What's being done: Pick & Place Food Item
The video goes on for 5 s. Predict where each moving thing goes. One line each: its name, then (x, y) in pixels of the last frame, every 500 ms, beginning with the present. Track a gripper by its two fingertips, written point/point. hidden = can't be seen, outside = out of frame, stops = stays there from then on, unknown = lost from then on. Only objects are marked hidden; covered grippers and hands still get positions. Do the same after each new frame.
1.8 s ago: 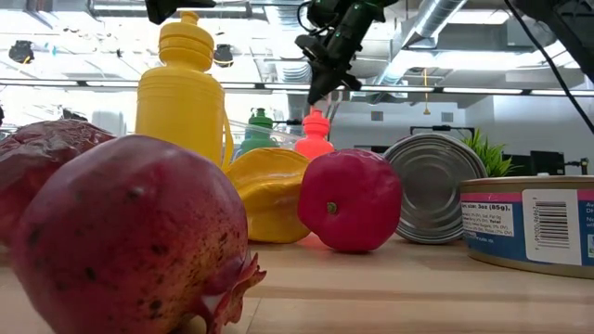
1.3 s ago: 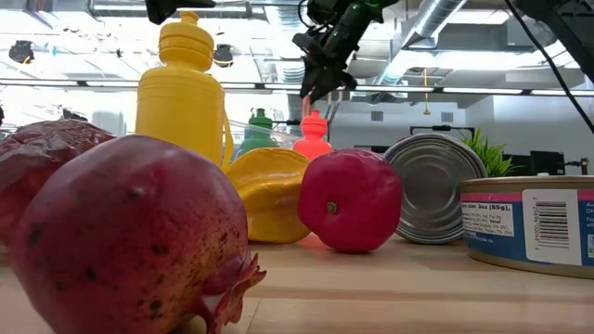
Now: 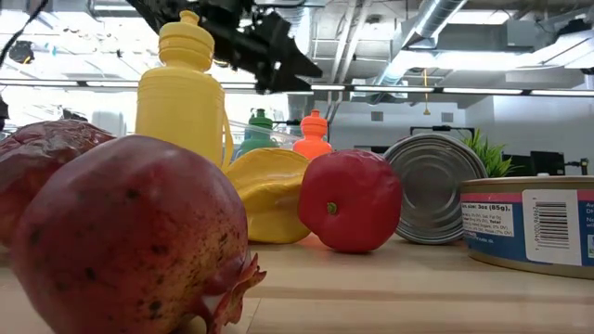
orange squeeze bottle: (312, 167) (312, 167) (312, 167) (312, 167) (304, 156) (263, 103) (223, 50) (214, 115) (225, 150) (228, 161) (227, 164)
robot's left gripper: (315, 84)/(325, 71) (324, 98)/(335, 87) (319, 110)/(329, 103) (320, 114)/(326, 112) (328, 108)/(330, 107) (301, 6)/(303, 3) (222, 5)/(225, 3) (221, 67)/(224, 66) (237, 102)/(240, 102) (242, 112)/(246, 111) (241, 113)/(245, 113)

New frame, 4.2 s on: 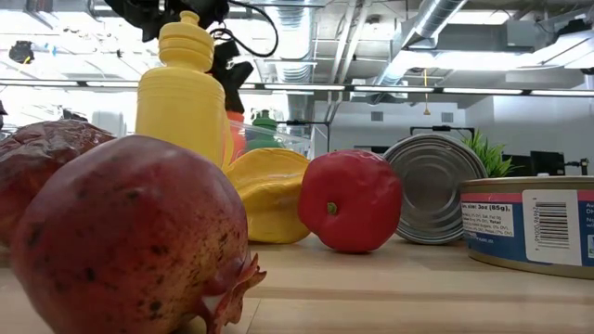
yellow squeeze bottle: (180, 133) (180, 133) (180, 133) (180, 133) (180, 133) (180, 133) (180, 133) (181, 133) (182, 134) (209, 104) (243, 67)
yellow star fruit: (269, 196) (269, 196) (269, 196) (269, 196) (269, 196) (269, 196) (269, 196) (269, 196) (269, 196) (285, 197) (304, 198)
smooth red fruit: (350, 200) (350, 200) (350, 200) (350, 200) (350, 200) (350, 200) (350, 200) (350, 200) (350, 200) (377, 199) (411, 198)
robot's left gripper: (241, 111)/(244, 111) (242, 112)/(246, 111) (238, 119)/(242, 118) (235, 113)/(242, 112) (231, 103)/(246, 99) (238, 40)/(245, 23) outside (226, 18)/outside (215, 52)/(207, 22) (220, 35)/(218, 27) outside

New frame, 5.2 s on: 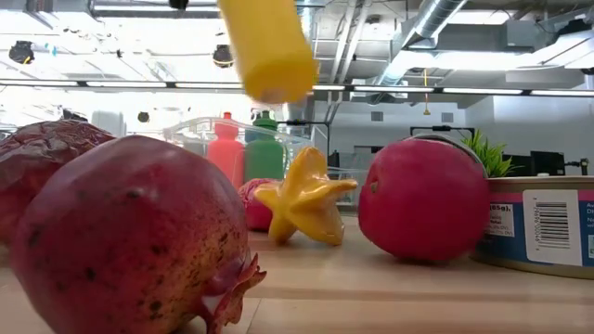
yellow squeeze bottle: (265, 33) (226, 60) (215, 110) (218, 136) (220, 156) stops
smooth red fruit: (424, 199) (425, 199) (399, 201) (403, 202) (406, 203) stops
robot's left gripper: outside (225, 5)/(229, 2) (226, 55)/(229, 54) (225, 87)/(229, 85) (234, 107)/(238, 105) (233, 103)/(245, 98) (235, 64)/(249, 48) outside outside outside outside
robot's right gripper: outside outside outside outside outside outside outside outside outside (421, 52)/(407, 90) (412, 164)/(402, 175)

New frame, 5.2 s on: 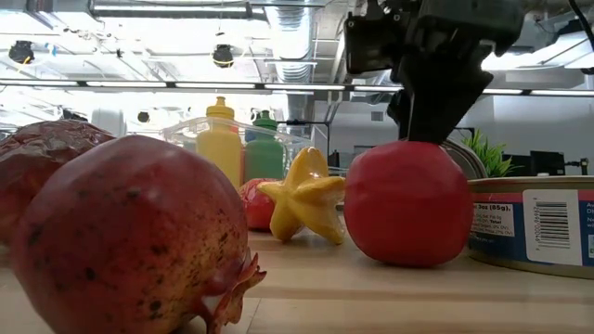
blue-labelled tuna can: (548, 225) (548, 225) (548, 225) (548, 225) (548, 225) (548, 225) (548, 225) (549, 226) (552, 226) (554, 227) (559, 227)
robot's right gripper: (409, 173)/(402, 179) (404, 29)/(400, 52) outside outside outside outside outside outside (538, 150)/(531, 175) (516, 203)/(508, 213) (537, 217)/(535, 218)

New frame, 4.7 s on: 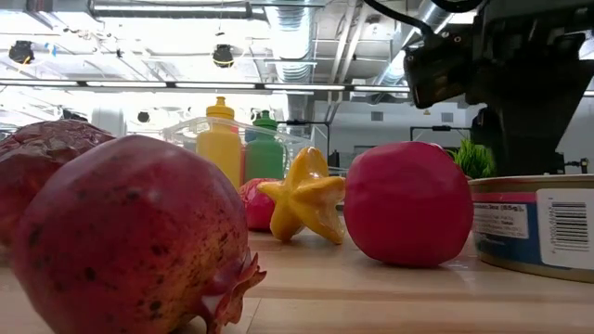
smooth red fruit: (409, 204) (409, 204) (422, 203) (417, 204) (416, 204) (410, 204) stops
blue-labelled tuna can: (555, 227) (562, 226) (532, 196) (544, 120) hidden hidden hidden hidden hidden hidden hidden
robot's right gripper: (533, 214)/(523, 221) (523, 207)/(523, 208) (492, 152)/(492, 152) (512, 91)/(512, 91) outside outside outside outside outside (434, 83)/(439, 99) (391, 98)/(397, 111)

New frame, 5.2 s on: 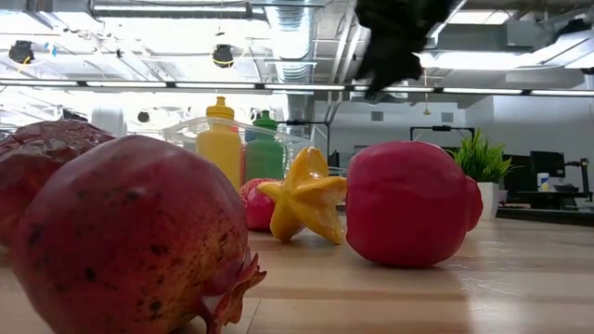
smooth red fruit: (443, 201) (443, 201) (443, 201) (443, 201) (443, 201) (443, 201) (444, 201) (486, 201) (514, 203) (498, 203) (460, 201)
robot's right gripper: (353, 80)/(362, 95) outside/(304, 19) outside/(290, 6) (307, 37)/(324, 59) (352, 127)/(384, 144) (385, 180)/(419, 185) (393, 199)/(426, 200) (428, 206)/(456, 201) (419, 174)/(445, 174) (436, 205)/(454, 207) (445, 210)/(446, 210)

